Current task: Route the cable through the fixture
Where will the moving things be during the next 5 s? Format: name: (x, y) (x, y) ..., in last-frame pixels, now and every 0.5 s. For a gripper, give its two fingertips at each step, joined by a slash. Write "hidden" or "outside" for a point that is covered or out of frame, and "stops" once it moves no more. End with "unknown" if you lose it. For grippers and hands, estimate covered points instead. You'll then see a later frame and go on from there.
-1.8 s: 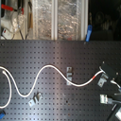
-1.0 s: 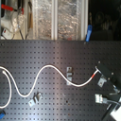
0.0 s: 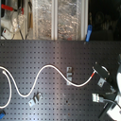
robot's right gripper: (110, 88)/(110, 87) (109, 87)/(110, 86) (108, 89)/(108, 88) (107, 91)/(108, 90) (109, 89)/(110, 88) (110, 90)/(110, 89) (112, 91)/(113, 90) (112, 95)/(112, 94) (109, 98)/(109, 97) (109, 92)/(109, 91) (109, 90)/(110, 89)

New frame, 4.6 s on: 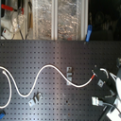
robot's right gripper: (109, 90)/(110, 89) (109, 90)/(110, 89) (109, 91)/(110, 90) (107, 94)/(108, 93) (102, 95)/(102, 94) (99, 95)/(100, 94) (99, 90)/(100, 89) (100, 85)/(101, 84) (100, 80)/(101, 79) (99, 78)/(100, 77) (96, 77)/(96, 76)

